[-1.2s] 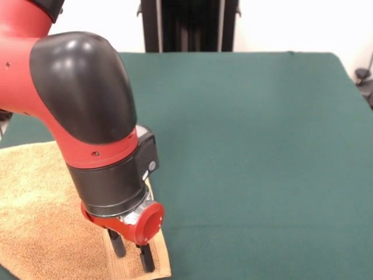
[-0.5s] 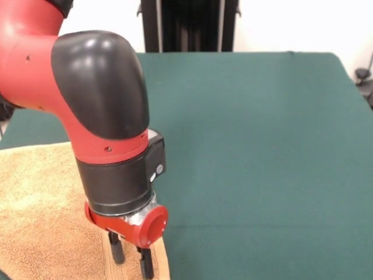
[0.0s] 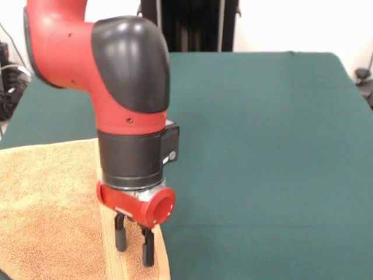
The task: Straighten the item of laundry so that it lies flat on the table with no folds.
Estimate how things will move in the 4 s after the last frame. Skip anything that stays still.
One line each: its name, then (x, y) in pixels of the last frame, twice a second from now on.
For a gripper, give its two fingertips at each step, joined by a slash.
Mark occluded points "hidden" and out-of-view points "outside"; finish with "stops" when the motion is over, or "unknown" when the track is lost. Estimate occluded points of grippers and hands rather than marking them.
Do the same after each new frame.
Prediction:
orange towel: (74, 212) (74, 212) (74, 212) (74, 212) (74, 212) (70, 210) (56, 209) (54, 216) (56, 226)
gripper: (142, 264)/(123, 252) (155, 235)/(136, 226) (166, 218)/(147, 209) (211, 208)/(191, 200) (213, 215)/(192, 205) (141, 242)/(122, 230) (110, 255)/(90, 242) (106, 279)/(86, 266) outside

